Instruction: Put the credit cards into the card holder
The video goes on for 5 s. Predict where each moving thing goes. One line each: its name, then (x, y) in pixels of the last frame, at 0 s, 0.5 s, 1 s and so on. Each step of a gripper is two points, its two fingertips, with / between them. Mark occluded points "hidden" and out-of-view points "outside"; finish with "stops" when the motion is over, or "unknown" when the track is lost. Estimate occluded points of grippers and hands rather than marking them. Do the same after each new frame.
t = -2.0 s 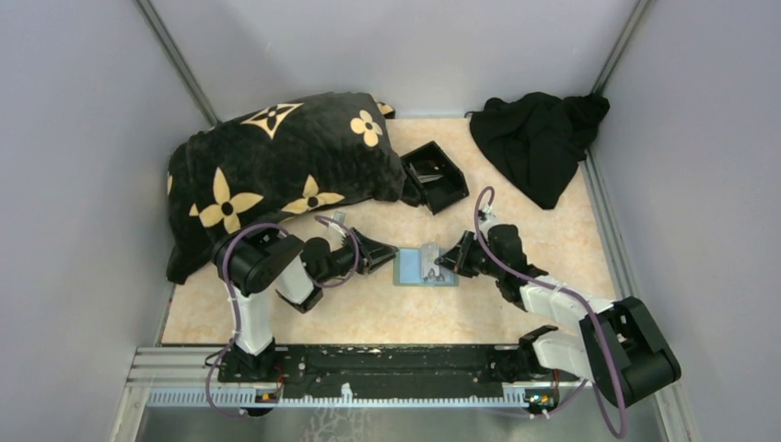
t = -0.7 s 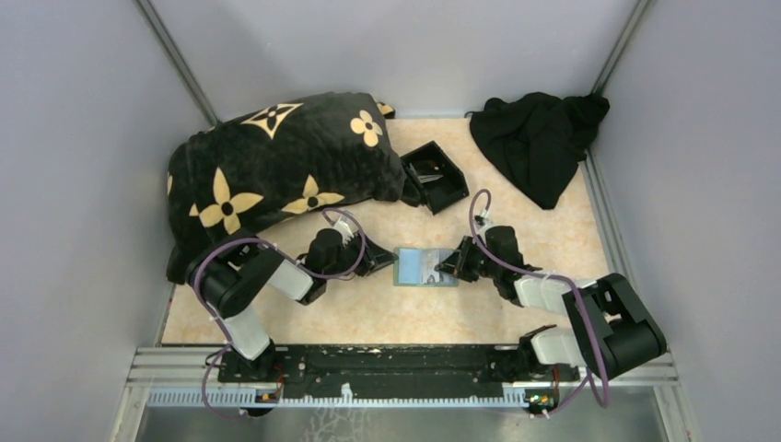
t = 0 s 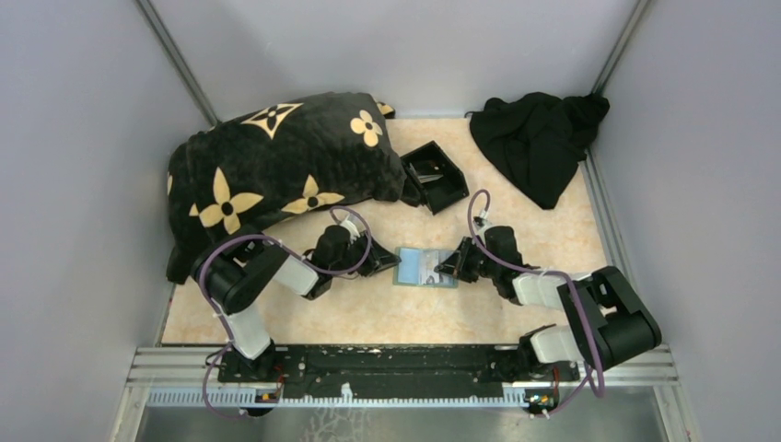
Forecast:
robot's right gripper: (437, 267)/(437, 267) (436, 264)/(436, 264) (436, 264)/(436, 264) (431, 265)/(432, 265) (426, 259)/(436, 262) (419, 260)/(431, 260) (415, 261)/(427, 261) (414, 262)/(426, 261) (423, 257)/(443, 254) (445, 263)/(467, 264) (455, 276)/(477, 278)

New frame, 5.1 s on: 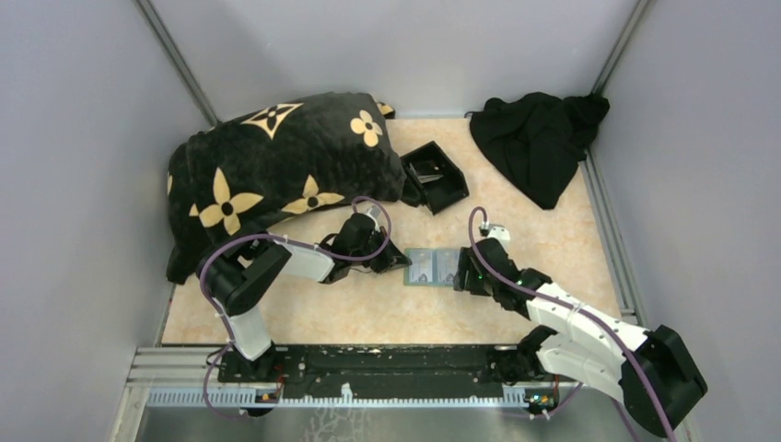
robot's right gripper: (457, 278)/(479, 280) (454, 268)/(474, 273) (452, 261)/(471, 268) (464, 264)/(484, 272) (467, 260)/(472, 261) (467, 265)/(468, 265) (456, 237)/(457, 237) (449, 238)/(449, 238) (428, 246)/(431, 246) (411, 247)/(427, 247) (401, 250)/(416, 250)

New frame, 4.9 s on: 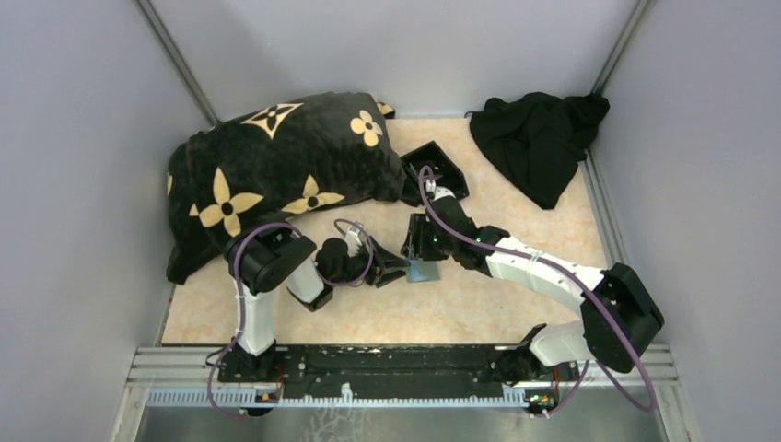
robot's left gripper: (405, 273)/(409, 265) (391, 287)/(395, 280) (393, 281)/(400, 276) (395, 280)/(403, 275) (405, 255)/(415, 251) (407, 258)/(419, 254) (407, 252)/(419, 249) (405, 249)/(417, 246) (399, 262)/(410, 260) stops
robot's right gripper: (402, 250)/(418, 250) (394, 253)/(409, 253) (391, 259)/(409, 259) (390, 246)/(409, 245) (423, 235)/(443, 236) (435, 257)/(455, 260) (432, 261)/(450, 264) (425, 258)/(443, 263) (424, 259)/(441, 263) (416, 257)/(432, 261) (419, 257)/(424, 259)

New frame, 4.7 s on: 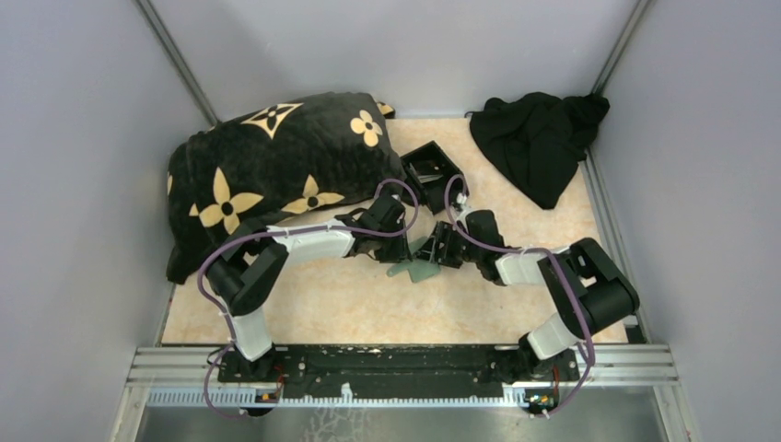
green card holder: (421, 260) (422, 257) (425, 250) (436, 234) hidden hidden hidden (420, 260) stops
robot's left gripper: (403, 261)/(411, 260) (402, 261)/(411, 259) (384, 244)/(399, 241) (371, 255)/(386, 251) (348, 272)/(362, 266) (342, 273)/(357, 268) (348, 266)/(362, 260) (363, 255)/(389, 247) (383, 256)/(405, 251) (390, 258)/(412, 254) (393, 256)/(415, 252)
robot's right gripper: (414, 256)/(427, 259) (422, 258)/(423, 258) (433, 243)/(434, 243) (443, 243)/(444, 243) (436, 251)/(438, 251) (406, 263)/(420, 255) (402, 254)/(418, 247) (430, 224)/(451, 223) (446, 231)/(456, 230) (446, 242)/(454, 242) (443, 249)/(449, 248)

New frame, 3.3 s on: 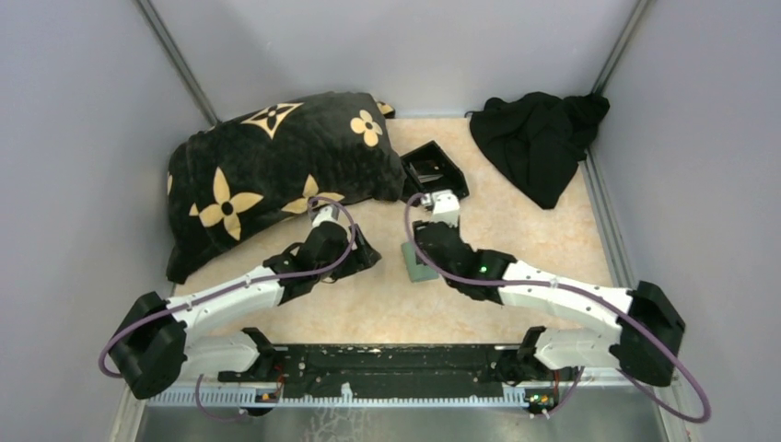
robot's left gripper: (356, 263)/(378, 255) (378, 254)/(402, 249) (389, 255)/(411, 251) (392, 257)/(414, 253) (394, 256)/(415, 252) (395, 256)/(416, 252) (396, 257)/(416, 253) (402, 261)/(421, 258) (404, 264)/(418, 261) (408, 272)/(412, 271) (417, 264)/(417, 264)
robot's right gripper: (419, 239)/(437, 235) (439, 224)/(458, 224) (445, 242)/(453, 241) (444, 248)/(451, 247) (444, 248)/(448, 247) (444, 247)/(446, 246) stops

